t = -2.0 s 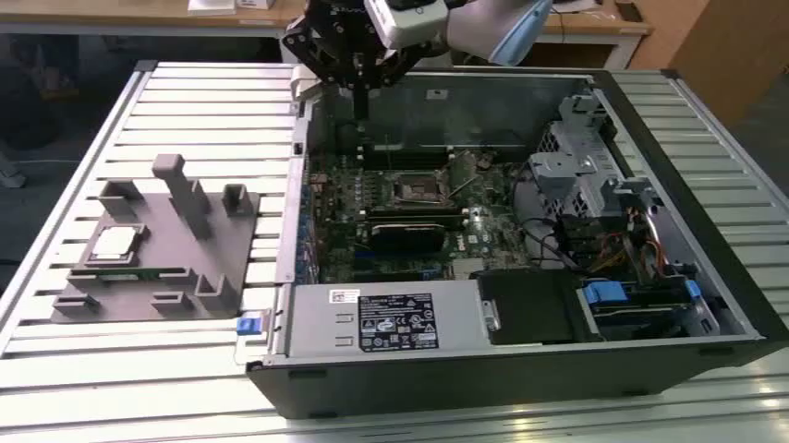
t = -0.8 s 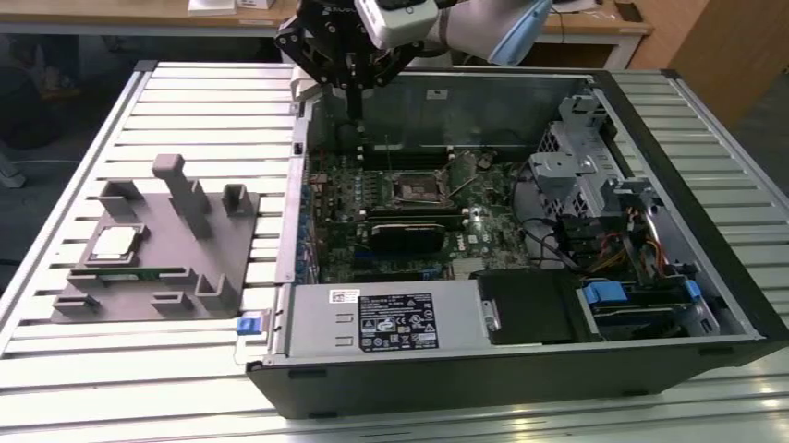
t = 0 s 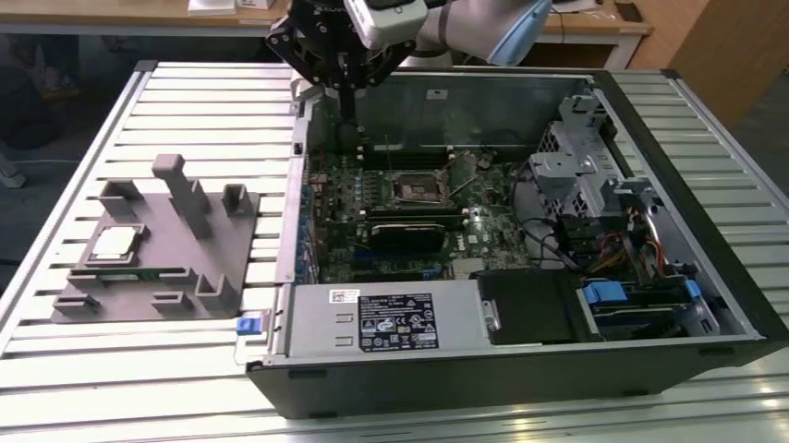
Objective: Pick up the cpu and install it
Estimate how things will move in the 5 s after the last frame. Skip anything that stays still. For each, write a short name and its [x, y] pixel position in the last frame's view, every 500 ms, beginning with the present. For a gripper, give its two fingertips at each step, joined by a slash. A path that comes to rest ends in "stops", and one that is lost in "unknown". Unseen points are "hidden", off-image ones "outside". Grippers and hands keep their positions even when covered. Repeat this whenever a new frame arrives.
gripper: [350, 135]/[350, 135] [346, 135]/[346, 135] [342, 135]/[342, 135] [338, 135]/[338, 135] [335, 135]/[335, 135] [332, 135]/[331, 135] [329, 135]/[328, 135] [325, 135]/[325, 135] [322, 136]/[322, 136] stops

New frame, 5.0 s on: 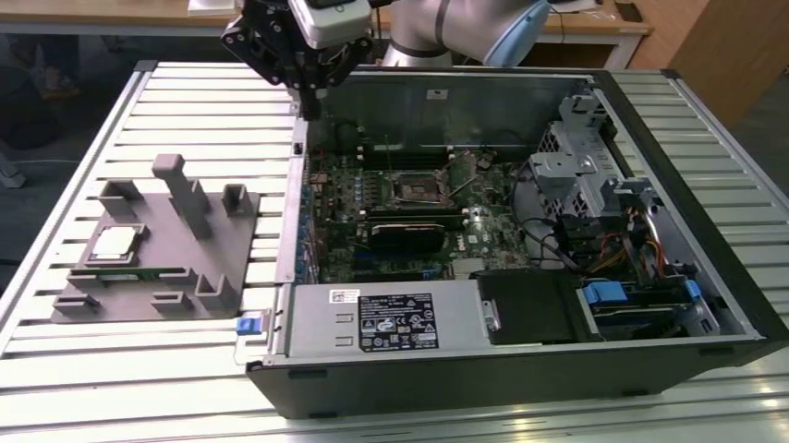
gripper: [316, 136]/[316, 136] [313, 136]/[313, 136] [311, 136]/[310, 136] [308, 136]/[307, 136] [305, 136]/[304, 136] [302, 136]/[301, 136] [299, 136]/[299, 136] [296, 136]/[295, 136] [293, 136]/[293, 136] stops

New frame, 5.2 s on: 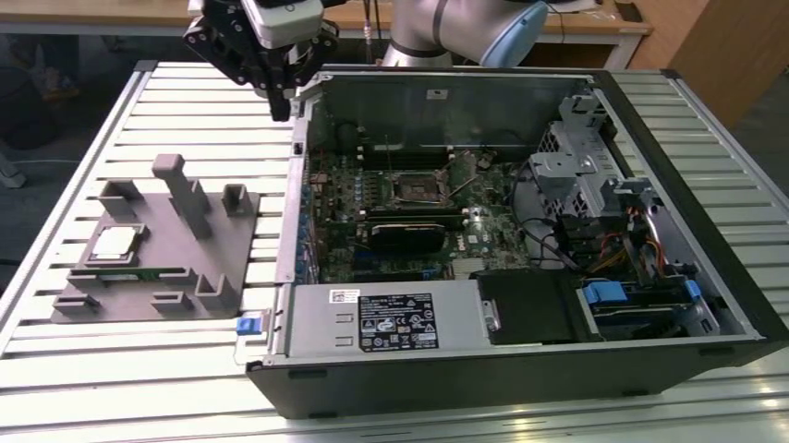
gripper: [288, 137]/[287, 137] [286, 137]/[285, 137] [283, 137]/[282, 137] [281, 137]/[281, 137] [280, 137]/[279, 137] [275, 137]/[274, 137] [269, 137]/[269, 137] [262, 138]/[262, 138] [256, 138]/[256, 138] [251, 138]/[250, 138] [246, 138]/[245, 138]

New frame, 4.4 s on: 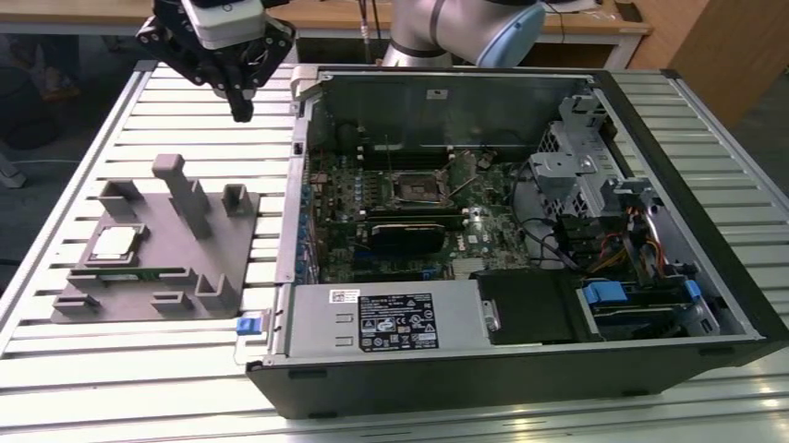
gripper: [252, 138]/[251, 138] [247, 138]/[246, 138] [242, 138]/[241, 138] [238, 139]/[237, 139] [232, 139]/[232, 139] [225, 139]/[225, 139] [221, 140]/[221, 140] [215, 140]/[214, 140] [207, 141]/[207, 141] [199, 141]/[198, 141] [189, 142]/[188, 142]

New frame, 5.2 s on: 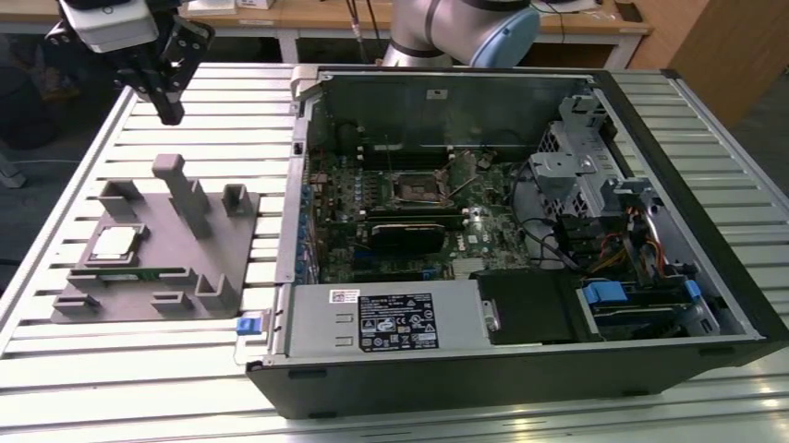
gripper: [185, 142]/[184, 142] [172, 143]/[171, 143] [156, 144]/[156, 144] [147, 144]/[147, 144] [141, 145]/[140, 145] [127, 147]/[126, 147] [119, 148]/[118, 148] [112, 148]/[112, 148] [103, 149]/[102, 149] [92, 150]/[92, 150] [81, 151]/[80, 151]

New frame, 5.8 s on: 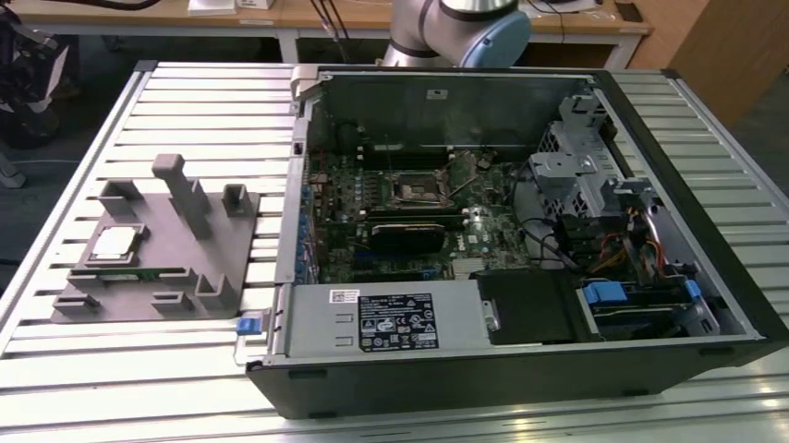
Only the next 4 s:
gripper: [66, 153]/[66, 153] [58, 155]/[57, 155] [52, 156]/[51, 156] [47, 157]/[47, 157] [45, 158]/[45, 158] [46, 159]/[45, 159] [47, 161]/[46, 161] stops

